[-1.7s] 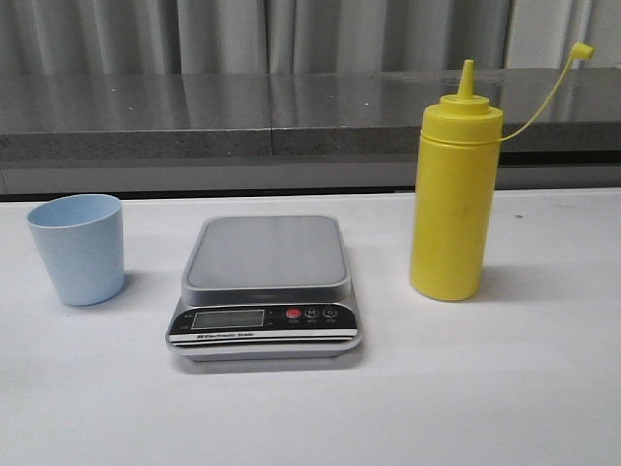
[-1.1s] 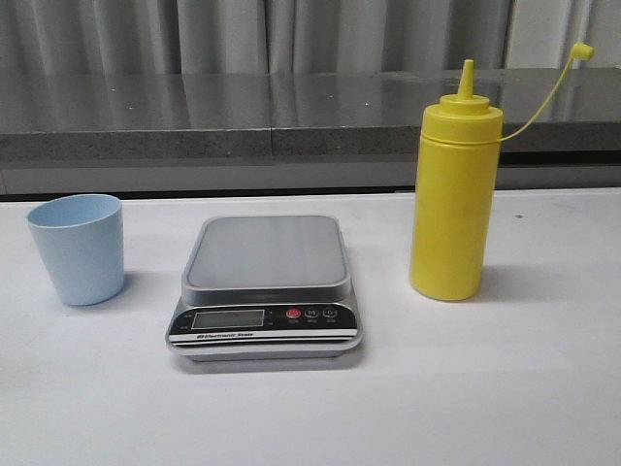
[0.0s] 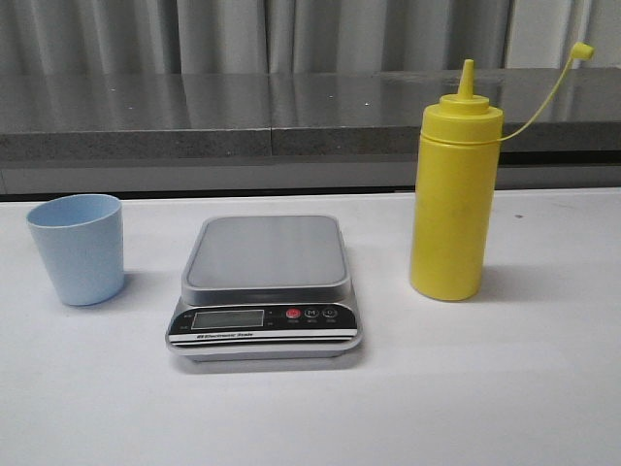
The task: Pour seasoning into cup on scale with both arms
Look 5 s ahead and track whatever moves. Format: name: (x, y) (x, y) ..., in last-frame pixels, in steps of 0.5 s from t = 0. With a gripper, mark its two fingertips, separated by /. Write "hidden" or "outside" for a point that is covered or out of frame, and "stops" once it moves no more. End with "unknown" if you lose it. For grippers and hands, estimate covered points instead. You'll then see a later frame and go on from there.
light blue cup: (80, 249) (80, 249) (80, 249) (80, 249) (80, 249) (90, 222) (162, 203) (247, 189) (249, 202) stops
robot's left gripper: outside outside (16, 172)/(53, 167) (40, 227)/(75, 223) (44, 236)/(75, 233) (60, 227)/(62, 227) (146, 118)/(147, 118) (230, 174)/(231, 174) (226, 178)/(241, 179) (200, 90)/(216, 90) (4, 34)/(5, 33)

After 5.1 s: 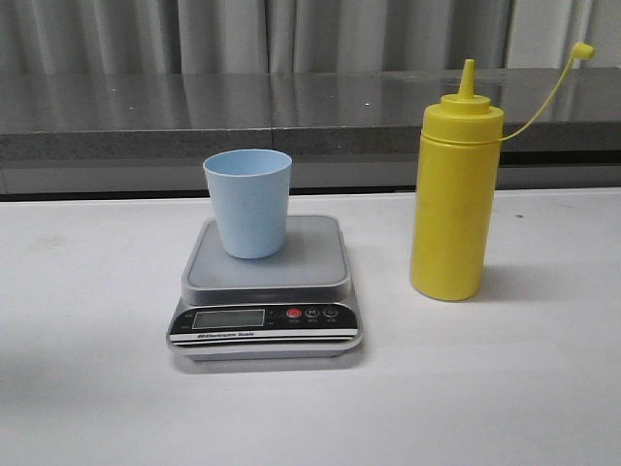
robot's right gripper: outside outside outside outside outside (615, 144)/outside (517, 165)/(595, 160) (452, 194)/(522, 189) (419, 184)/(482, 180) (400, 184)/(458, 181) (405, 182)/(453, 179)

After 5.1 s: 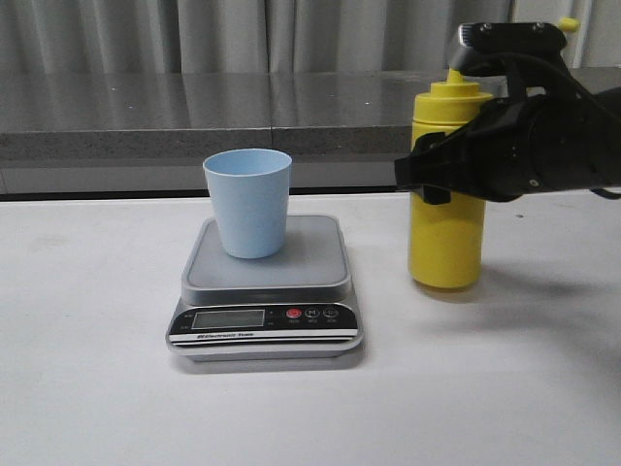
yellow squeeze bottle: (449, 181) (410, 111) (386, 109) (381, 92) (379, 91) (403, 77) (441, 129) (464, 155) (458, 183) (459, 191) (460, 192)
robot's right gripper: (403, 176)/(449, 170) (374, 132)/(403, 97) (363, 142)/(362, 94) (364, 136)/(343, 89) (366, 133)/(346, 86) (374, 104)/(387, 55) (396, 145)/(433, 113) (415, 150)/(463, 141) (410, 184)/(456, 176) (404, 187)/(461, 177) (433, 194)/(496, 186)

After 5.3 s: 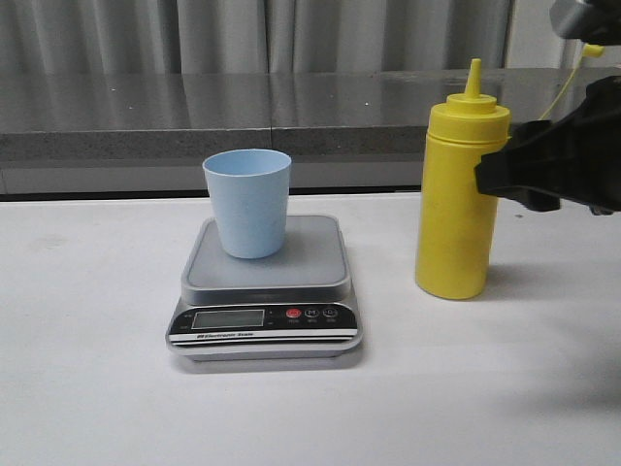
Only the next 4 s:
robot's right gripper: (473, 179)/(521, 173) (583, 94)/(583, 94) outside outside outside stops

